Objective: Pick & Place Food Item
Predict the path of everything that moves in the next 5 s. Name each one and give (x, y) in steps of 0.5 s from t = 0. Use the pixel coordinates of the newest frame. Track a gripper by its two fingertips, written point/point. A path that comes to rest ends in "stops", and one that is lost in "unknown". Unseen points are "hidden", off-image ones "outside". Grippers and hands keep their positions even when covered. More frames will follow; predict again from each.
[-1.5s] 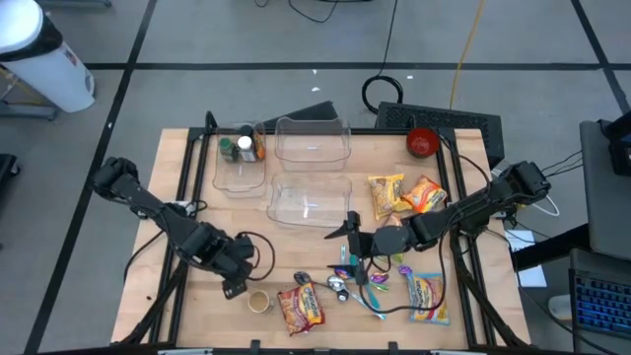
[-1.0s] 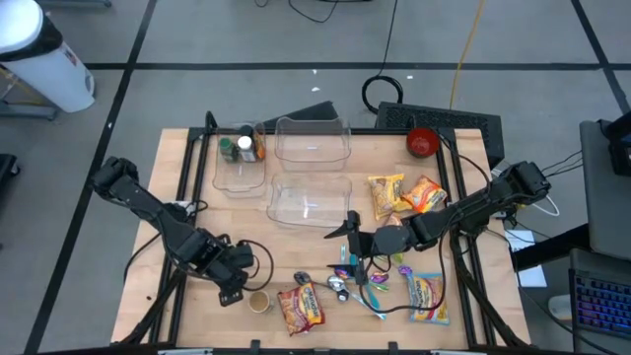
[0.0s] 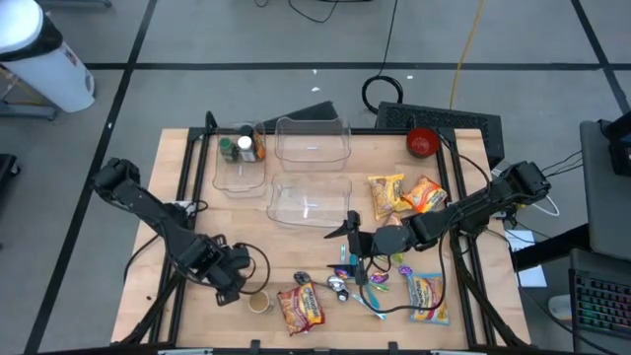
purple spice bottle with black cap: hidden hidden hidden hidden (255, 226) (255, 180) hidden hidden hidden hidden hidden
robot's left gripper: (230, 265)/(234, 283) (229, 264)/(234, 281) (228, 264)/(233, 281) (231, 264)/(235, 277) (246, 222)/(251, 236) (239, 164)/(246, 177) (239, 151)/(246, 162) (226, 157)/(234, 165) (223, 159)/(232, 166) (218, 158)/(230, 167) (215, 156)/(229, 166)
robot's right gripper: (327, 265)/(325, 238) (327, 265)/(325, 238) (327, 265)/(325, 238) (326, 265)/(324, 238) (326, 265)/(323, 237) (329, 252)/(328, 224) (345, 239)/(345, 211) (355, 227)/(357, 200) stops

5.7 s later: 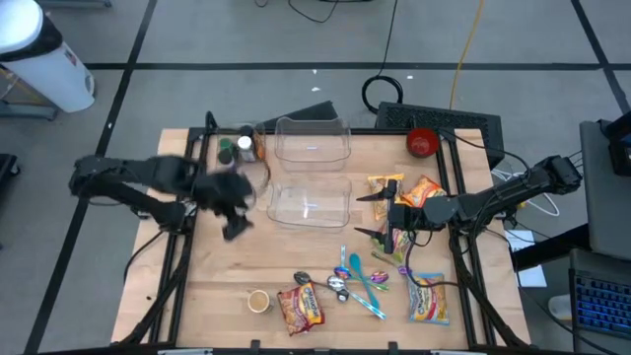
spice jar with tan lid: (260, 303) (260, 303) hidden hidden hidden hidden hidden hidden hidden hidden (268, 293)
robot's left gripper: (251, 210)/(256, 226) (308, 265)/(305, 285) (312, 277)/(308, 302) (277, 280)/(276, 307) (257, 290)/(256, 315) (256, 286)/(255, 310) (264, 291)/(262, 314) (265, 296)/(265, 321) (268, 293)/(269, 320) (262, 291)/(261, 317) (270, 280)/(263, 301)

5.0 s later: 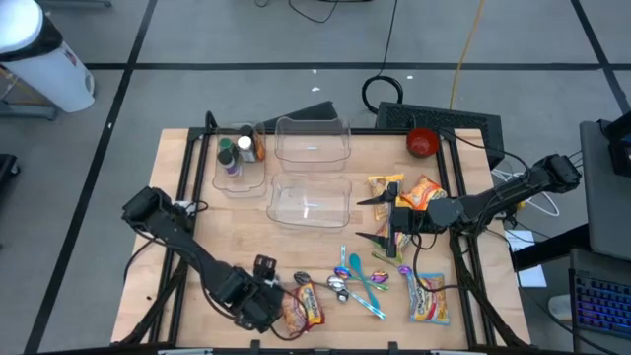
spice jar with tan lid: (268, 293) (272, 293) (292, 287) (299, 284) (303, 280) (307, 275) (309, 276) (308, 272) (306, 258) (301, 237) (301, 224)
red ramen packet: (301, 309) (304, 310) (323, 308) (327, 309) stops
robot's left gripper: (270, 280)/(263, 301) (277, 281)/(264, 294) (285, 275)/(275, 289) (287, 278)/(283, 292) (287, 270)/(284, 295) (287, 273)/(288, 292) (294, 273)/(295, 299) (293, 273)/(295, 292) (300, 261)/(302, 281) (307, 233)/(307, 254) (309, 220)/(307, 242)
robot's right gripper: (356, 231)/(358, 203) (357, 233)/(358, 205) (357, 233)/(358, 205) (357, 233)/(358, 205) (357, 233)/(358, 205) (357, 233)/(358, 205) (357, 233)/(358, 205) (357, 233)/(358, 205) (357, 234)/(358, 206) (357, 235)/(357, 207) (335, 229)/(336, 203)

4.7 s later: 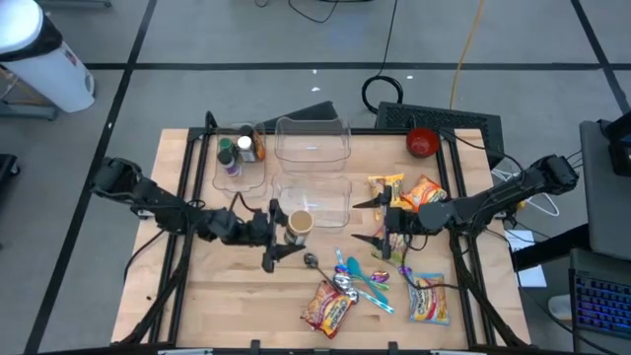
spice jar with tan lid: (299, 228) (303, 221) (305, 217) (306, 217) (312, 222) (314, 225) (314, 225) (307, 218) (281, 191) (255, 165) (252, 163)
robot's left gripper: (307, 226)/(305, 247) (310, 216)/(309, 237) (311, 214)/(311, 234) (311, 214)/(311, 235) (307, 224)/(307, 248) (313, 213)/(313, 242) (317, 207)/(318, 236) (316, 208)/(317, 229) (277, 174)/(283, 195) (238, 145)/(251, 157) (242, 151)/(254, 160)
robot's right gripper: (351, 232)/(353, 206) (330, 226)/(329, 200) (303, 232)/(300, 206) (292, 230)/(290, 210) (303, 234)/(301, 216) (304, 240)/(302, 222) (306, 238)/(304, 220) (308, 241)/(305, 217) (337, 230)/(334, 202) (359, 221)/(356, 191) (359, 221)/(356, 191)

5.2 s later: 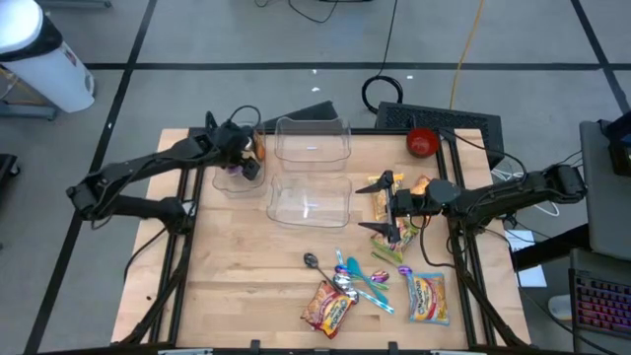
robot's left gripper: (244, 154)/(256, 163) (249, 153)/(261, 162) (245, 152)/(261, 163) (243, 139)/(253, 147) (248, 169)/(252, 183) (251, 185)/(253, 201) stops
robot's right gripper: (359, 221)/(356, 191) (358, 219)/(356, 190) (358, 219)/(356, 189) (363, 218)/(361, 189) (385, 218)/(381, 190) (398, 221)/(389, 193) (383, 186)/(393, 163) (381, 177)/(397, 162) (393, 178)/(412, 169) (390, 174)/(405, 168) (393, 174)/(401, 171)

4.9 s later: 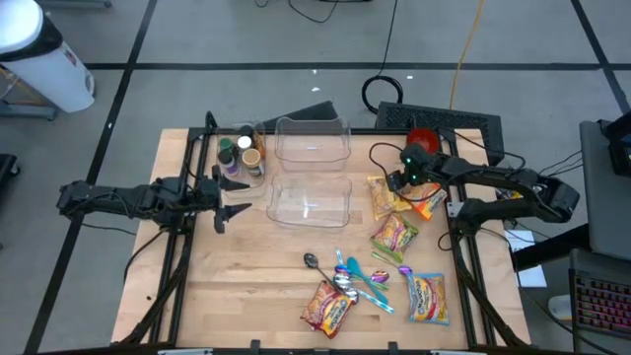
yellow ramen packet: (388, 196) (387, 197) (382, 175) (376, 152) (352, 130) (322, 126) (310, 137) (304, 148) stops
robot's right gripper: (392, 174)/(401, 171) (396, 173)/(398, 172) (391, 157)/(391, 157) (385, 135)/(385, 135) (360, 110)/(360, 110) (328, 106)/(328, 106) (311, 122)/(311, 122) (303, 136)/(303, 136) (301, 138)/(303, 134) (317, 142)/(322, 131) (368, 166)/(374, 157)

